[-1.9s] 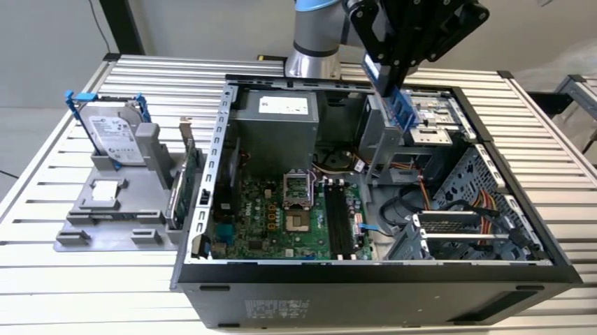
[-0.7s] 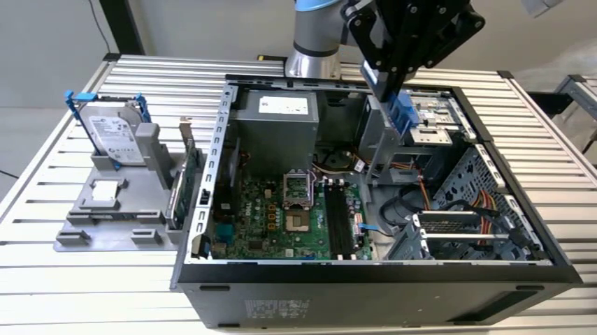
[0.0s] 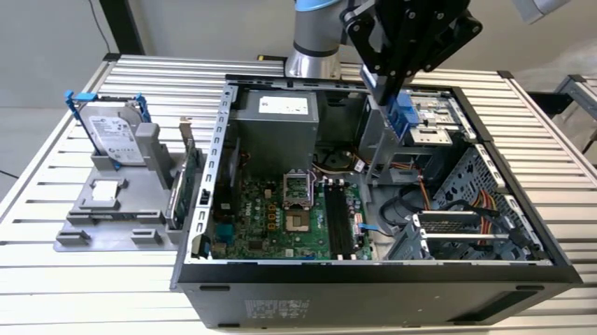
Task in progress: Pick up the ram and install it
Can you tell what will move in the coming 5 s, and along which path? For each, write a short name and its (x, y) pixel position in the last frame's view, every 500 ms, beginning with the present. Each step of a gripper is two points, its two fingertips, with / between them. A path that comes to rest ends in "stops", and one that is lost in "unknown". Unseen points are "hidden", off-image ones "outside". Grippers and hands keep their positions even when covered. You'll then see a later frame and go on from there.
blue RAM stick: (384, 100) (384, 102) (383, 104) (382, 106) (382, 108) (381, 109) (380, 111) (380, 113) (379, 114) stops
gripper: (383, 99)/(383, 99) (382, 101)/(382, 101) (382, 103)/(382, 103) (381, 105)/(381, 105) (381, 106)/(381, 106) (380, 108)/(380, 108) (380, 109)/(380, 109) (379, 111)/(379, 111) (379, 111)/(379, 111) (378, 112)/(378, 112) (377, 116)/(377, 116)

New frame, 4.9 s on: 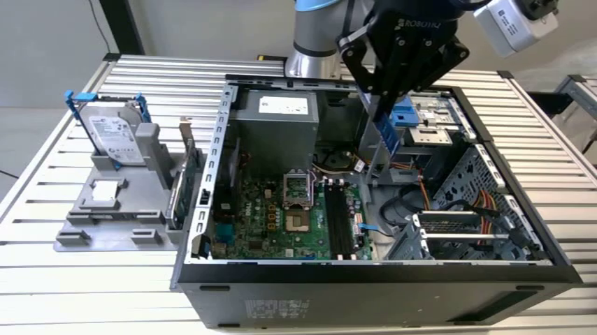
blue RAM stick: (378, 117) (377, 119) (377, 120) (376, 122) (376, 124) (374, 126) stops
gripper: (378, 115)/(378, 115) (376, 118)/(376, 118) (376, 119)/(376, 119) (376, 120)/(376, 120) (375, 121)/(375, 121) (374, 123)/(374, 123) (374, 125)/(374, 125) stops

